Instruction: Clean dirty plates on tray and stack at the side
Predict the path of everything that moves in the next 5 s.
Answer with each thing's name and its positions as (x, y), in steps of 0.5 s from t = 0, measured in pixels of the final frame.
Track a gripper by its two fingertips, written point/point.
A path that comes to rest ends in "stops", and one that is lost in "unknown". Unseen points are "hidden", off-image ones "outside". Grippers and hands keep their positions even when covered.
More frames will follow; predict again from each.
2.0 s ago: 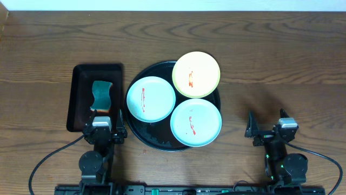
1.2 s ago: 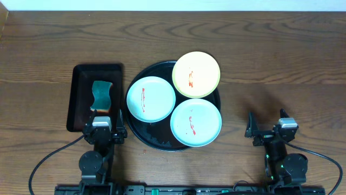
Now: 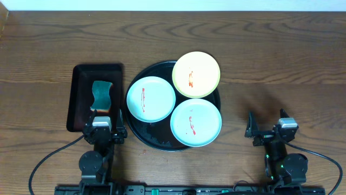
robot's left gripper: (98, 111)/(119, 111) (98, 112)/(119, 111) (92, 101)/(114, 99) (85, 88)/(109, 86) (93, 83)/(117, 81) (100, 85)/(122, 82) (78, 86)/(101, 79) (76, 86)/(98, 79) (79, 87)/(100, 80) (86, 91)/(106, 86) (95, 96)/(112, 95)
robot's right gripper: (251, 111)/(280, 110) (249, 111)/(278, 109) (255, 108)/(285, 106) (256, 91)/(288, 89) (249, 87)/(280, 86) (217, 73)/(238, 71) (179, 81)/(188, 81) (171, 98)/(179, 97) (171, 97)/(174, 96) stops

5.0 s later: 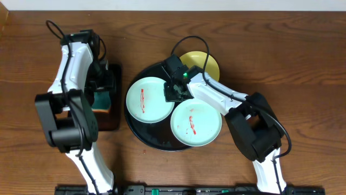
green and orange sponge: (101, 96) (101, 96) (101, 96) (104, 99) (104, 98) (105, 98) (106, 97) (116, 96) (131, 93) (137, 95) (142, 98)
robot's left gripper: (95, 96)/(112, 95) (97, 101)/(110, 100) (102, 101)/(103, 100) (93, 103)/(111, 101) (94, 98)/(109, 96) (104, 100)/(114, 98) (107, 97)/(108, 97) (94, 82)/(96, 81) (124, 86)/(126, 86) (142, 101)/(143, 101) (145, 107)/(146, 106)

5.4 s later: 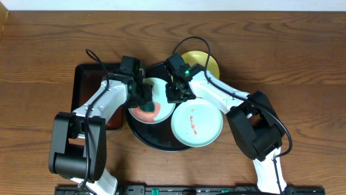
green and orange sponge: (146, 101) (144, 104) (144, 114) (141, 115) (142, 110) (146, 105) (146, 109) (146, 113) (140, 109) (148, 113) (144, 105)
light blue plate: (151, 101) (151, 102) (151, 108) (150, 108) stops
yellow plate: (196, 74) (194, 75) (187, 72) (186, 72) (185, 72) (186, 72) stops
robot's left gripper: (146, 99)/(147, 99) (142, 107)/(143, 107) (148, 117)/(149, 117) (134, 107)/(135, 107) (151, 114)/(152, 114) (137, 98)/(138, 98) (134, 97)/(135, 97) (147, 114)/(149, 114) (138, 106)/(139, 106) (148, 115)/(149, 115) (149, 99)/(150, 99)

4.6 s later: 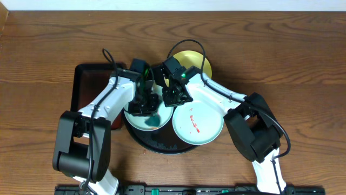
green and orange sponge: (150, 114) (143, 102) (141, 109) (148, 104) (132, 95) (123, 83) (121, 84) stops
light blue plate: (149, 107) (149, 107) (149, 108) (149, 108) (149, 108) (150, 107) (158, 102) (161, 98) (166, 93) (171, 86) (166, 85)
robot's left gripper: (153, 114)/(154, 114) (142, 98)/(143, 98) (143, 114)/(144, 114) (148, 100)/(149, 100) (130, 92)/(132, 92) (117, 80)/(118, 80) (117, 81)/(118, 80) (117, 78)/(118, 77) stops
robot's right gripper: (172, 102)/(172, 102) (172, 102)/(172, 102) (172, 102)/(172, 102) (172, 102)/(172, 102) (172, 102)/(172, 102) (171, 103)/(171, 103) (177, 93)/(177, 93) (180, 94)/(180, 94) (182, 92)/(182, 92) (187, 83)/(187, 83) (184, 80)/(184, 80)

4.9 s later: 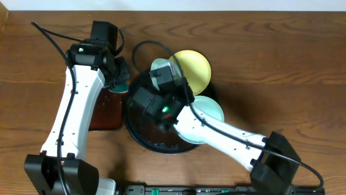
light blue plate: (167, 83) (161, 94) (215, 79) (248, 86) (248, 93) (246, 98) stops
light blue plate: (198, 120) (198, 120) (198, 120) (198, 120) (198, 120) (198, 120) (198, 120) (198, 120) (189, 116) (177, 110) (167, 118)
robot's right gripper: (185, 79)/(185, 79) (182, 81)/(182, 81) (237, 71)/(237, 71) (276, 91)/(276, 91) (269, 105)/(274, 107) (243, 95)/(250, 97) (220, 114)/(229, 114) (220, 116)/(227, 116) (222, 117)/(222, 117) (202, 106)/(202, 106) (186, 116)/(189, 116)

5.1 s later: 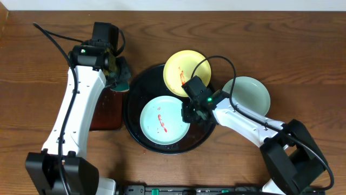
green and orange sponge: (121, 82) (127, 88) (137, 97) (148, 107) (158, 114) (160, 108) (154, 104) (163, 114) (154, 120) (159, 114) (158, 109)
light blue plate: (165, 120) (165, 120) (164, 118) (162, 116) (162, 114) stops
robot's left gripper: (116, 77)/(117, 77) (126, 84)/(127, 84) (133, 92)/(134, 91) (148, 104)/(149, 104) (158, 114)/(159, 114) (163, 108)/(164, 108) (146, 98)/(147, 98) (168, 115)/(169, 115) (148, 120)/(149, 120) (167, 113)/(168, 113) (151, 108)/(152, 108)
robot's right gripper: (186, 116)/(190, 116) (185, 115)/(191, 114) (184, 110)/(184, 110) stops

